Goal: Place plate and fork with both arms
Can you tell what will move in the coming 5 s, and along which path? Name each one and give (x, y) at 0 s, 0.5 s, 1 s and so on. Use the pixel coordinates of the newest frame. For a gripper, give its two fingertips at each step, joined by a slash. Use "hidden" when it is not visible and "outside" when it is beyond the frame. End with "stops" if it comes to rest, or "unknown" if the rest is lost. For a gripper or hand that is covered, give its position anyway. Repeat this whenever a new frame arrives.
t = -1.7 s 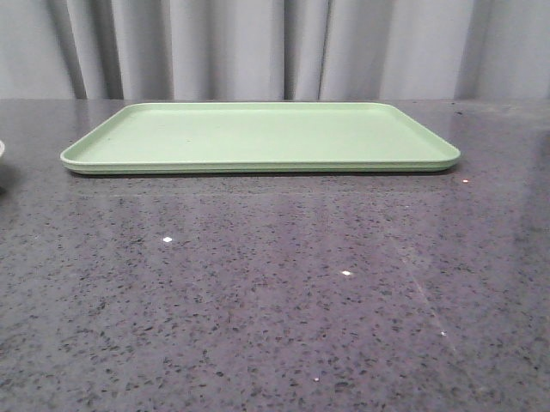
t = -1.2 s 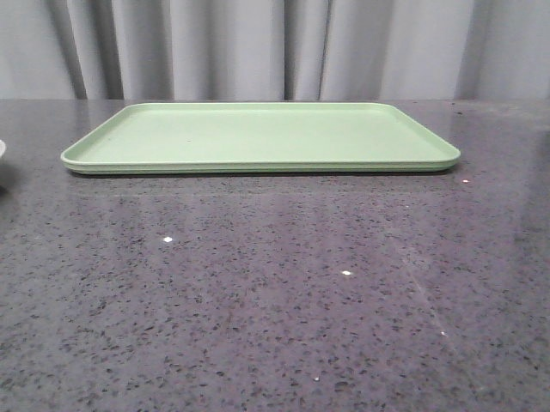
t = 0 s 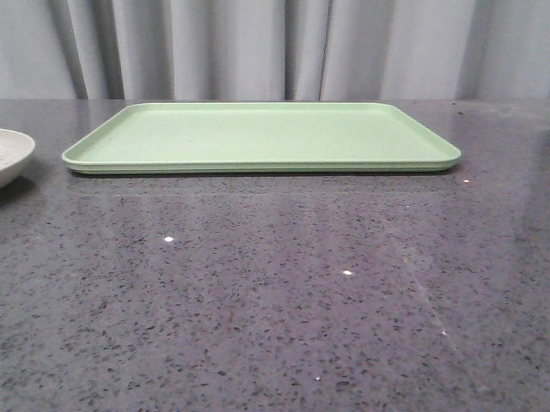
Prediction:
pale pink plate: (15, 155) (15, 139) (31, 86) (92, 69) (153, 53) (225, 72) (249, 81) (260, 101) (257, 116) (253, 121) (253, 124)
yellow fork: hidden hidden hidden hidden (217, 40) (258, 68) (275, 79) (283, 100) (279, 117) (276, 121) (277, 122)
light blue spoon: hidden hidden hidden hidden (174, 41) (221, 66) (241, 76) (251, 96) (248, 111) (245, 116) (245, 118)
robot's left gripper: outside outside outside outside (35, 32)/(37, 30) (165, 78)/(167, 77) (172, 79)/(174, 78) (182, 91)/(184, 90) (181, 112)/(183, 111) (179, 117)/(181, 116) (179, 117)/(181, 116)

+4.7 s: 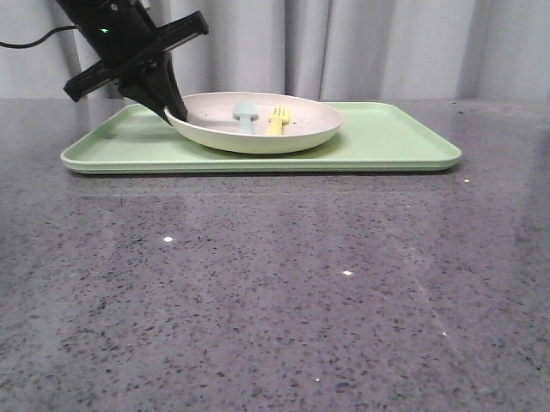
robot's left gripper: (179, 117)/(181, 116) (179, 118)/(181, 116) (161, 128)/(200, 108) (133, 94)/(178, 76) (24, 32)/(81, 22) outside outside stops
robot's right gripper: outside outside outside outside outside outside outside outside (296, 17)/(345, 28) (258, 89)/(297, 93) (264, 120)/(302, 121)

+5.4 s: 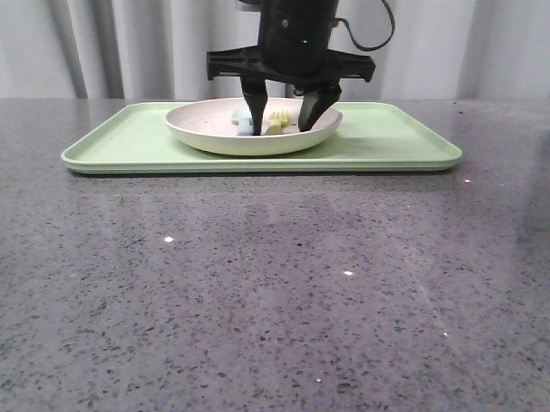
yellow fork: (277, 124) (278, 125) (278, 125) (283, 112) (315, 59) (368, 58) (377, 103) (377, 122) (379, 131) stops
robot's right gripper: (264, 128)/(301, 129) (270, 133)/(292, 133) (272, 132)/(288, 133) (275, 108)/(291, 109) (307, 55)/(323, 55) (360, 55)/(375, 55) (370, 113)/(386, 112) (368, 126)/(383, 126) (358, 128)/(394, 126) (385, 59)/(432, 53) (503, 38)/outside

